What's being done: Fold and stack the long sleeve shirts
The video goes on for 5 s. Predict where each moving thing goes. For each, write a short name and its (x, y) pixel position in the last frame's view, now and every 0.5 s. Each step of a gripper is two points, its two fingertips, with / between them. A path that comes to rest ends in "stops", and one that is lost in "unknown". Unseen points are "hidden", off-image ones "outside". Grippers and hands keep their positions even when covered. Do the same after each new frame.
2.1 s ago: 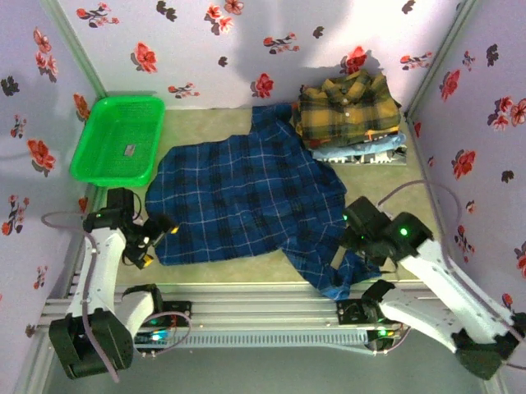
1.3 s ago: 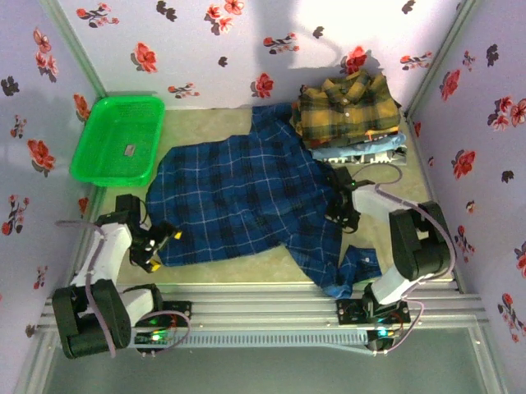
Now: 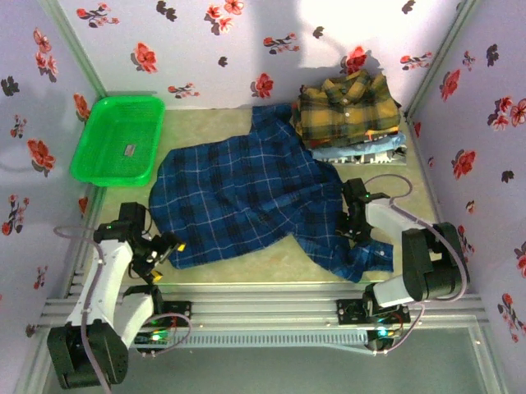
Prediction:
blue plaid long sleeve shirt: (261, 197) (261, 197) (261, 196) (262, 197) (264, 199) (264, 199) (263, 198) (262, 197) (257, 195) (252, 194) (248, 193)
robot's left gripper: (161, 274)/(180, 250) (169, 279)/(186, 259) (178, 269)/(179, 268) (167, 261)/(167, 261) (170, 277)/(182, 263) (177, 277)/(187, 265) (177, 267)/(177, 267) (170, 261)/(170, 261) (159, 256)/(160, 256) (151, 263)/(151, 262) (150, 264)/(150, 264)
robot's right gripper: (340, 234)/(350, 237) (343, 235)/(348, 237) (341, 233)/(341, 234) (350, 228)/(350, 228) (353, 231)/(353, 231) (351, 231)/(352, 231) (354, 232)/(354, 232) (358, 226)/(358, 226) (348, 204)/(349, 205) (338, 200)/(338, 200) (323, 179)/(324, 179)

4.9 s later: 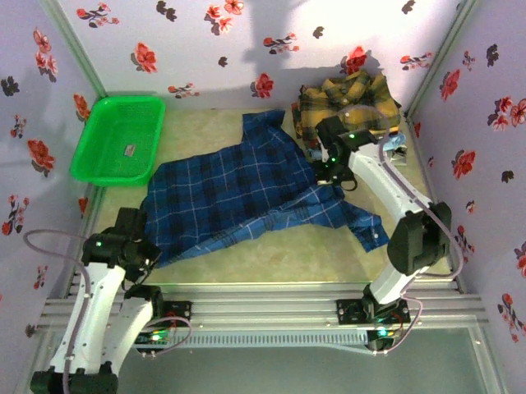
robot's left gripper: (151, 266)/(151, 265) (152, 260)/(152, 259) (149, 243)/(150, 242) (142, 239)/(154, 226) (144, 253)/(161, 230) (157, 273)/(172, 251) (155, 267)/(164, 252) (151, 269)/(161, 254) (154, 253)/(173, 230) (154, 259)/(174, 236) (155, 269)/(177, 245)
robot's right gripper: (326, 182)/(326, 182) (321, 176)/(321, 176) (319, 172)/(320, 172) (310, 173)/(317, 170) (315, 184)/(337, 186) (306, 221)/(323, 230) (319, 221)/(324, 224) (326, 215)/(340, 222) (379, 214)/(395, 230) (376, 229)/(385, 240) (380, 206)/(380, 207)

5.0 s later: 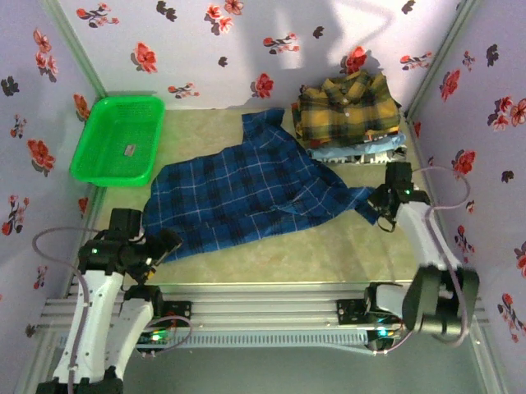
blue plaid long sleeve shirt: (250, 194) (249, 191) (247, 189) (246, 189) (246, 190) (246, 191) (246, 191) (245, 192) (245, 193) (244, 196) (243, 203)
robot's left gripper: (155, 269)/(177, 245) (165, 266)/(188, 244) (173, 259)/(197, 240) (180, 254)/(204, 235) (184, 252)/(207, 234) (190, 252)/(214, 236) (192, 251)/(218, 236) (183, 251)/(208, 236) (170, 265)/(195, 249) (185, 241)/(206, 225) (173, 246)/(189, 232)
robot's right gripper: (380, 205)/(381, 206) (354, 156)/(355, 156) (302, 110)/(303, 110) (264, 116)/(264, 116) (255, 121)/(256, 121) (264, 110)/(280, 105) (291, 161)/(305, 161) (312, 211)/(323, 214) (337, 240)/(348, 245) (332, 212)/(340, 218) (326, 215)/(331, 219)

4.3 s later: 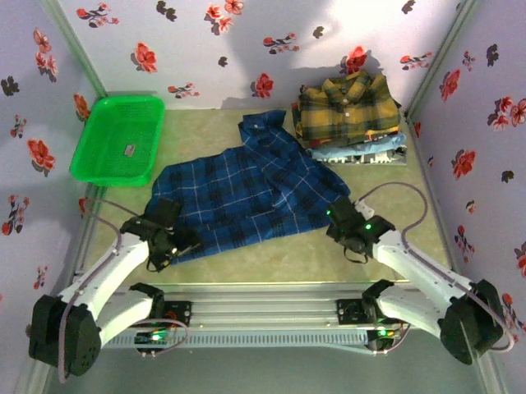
blue plaid long sleeve shirt: (245, 194) (244, 200) (243, 207) stops
robot's left gripper: (170, 261)/(195, 243) (186, 243)/(202, 228) (161, 249)/(178, 234) (156, 244)/(176, 228) (185, 188)/(206, 172) (199, 187)/(219, 174) (196, 192)/(217, 179) (195, 205)/(215, 192) (198, 201)/(217, 186) (200, 183)/(220, 169) (192, 190)/(215, 177)
robot's right gripper: (337, 230)/(351, 237) (322, 208)/(328, 212) (322, 227)/(328, 230) (315, 259)/(328, 265) (293, 165)/(308, 178) (271, 152)/(281, 165) (272, 144)/(275, 147) (266, 112)/(267, 112) (255, 133)/(256, 133) (239, 154)/(240, 154) (219, 163)/(223, 163)

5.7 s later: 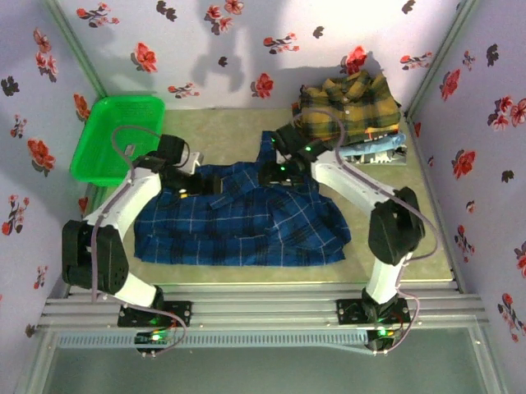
robot's left gripper: (194, 192)/(218, 190) (207, 207)/(225, 215) (209, 203)/(224, 211) (216, 197)/(222, 201) (222, 193)/(222, 193) (231, 181)/(231, 181) (222, 150)/(222, 150) (220, 129)/(220, 129) (222, 135)/(222, 135) (224, 133)/(224, 133) (223, 130)/(223, 130)
robot's right gripper: (264, 180)/(284, 181) (275, 194)/(296, 196) (275, 196)/(295, 198) (276, 203)/(295, 206) (276, 205)/(295, 208) (285, 211)/(305, 212) (281, 209)/(301, 208) (278, 187)/(299, 185) (260, 183)/(279, 181) (224, 162)/(241, 160) (225, 158)/(231, 158)

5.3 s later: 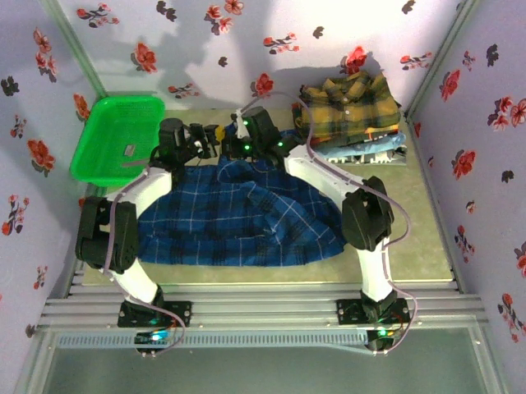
robot's left gripper: (223, 129)/(223, 129) (208, 133)/(202, 114) (207, 168)/(209, 144) (221, 147)/(226, 134) (234, 119)/(234, 120) (240, 125)/(240, 127) (237, 110)/(237, 111) (235, 106)/(235, 106) (226, 109)/(226, 109) (222, 146)/(222, 146) (190, 180)/(202, 180)
robot's right gripper: (223, 148)/(224, 148) (242, 133)/(243, 133) (250, 136)/(251, 136) (244, 142)/(245, 142) (248, 152)/(248, 152) (249, 153)/(249, 153) (258, 137)/(259, 136) (260, 118)/(261, 117) (251, 115)/(252, 115) (248, 164)/(249, 164) (237, 217)/(238, 217)

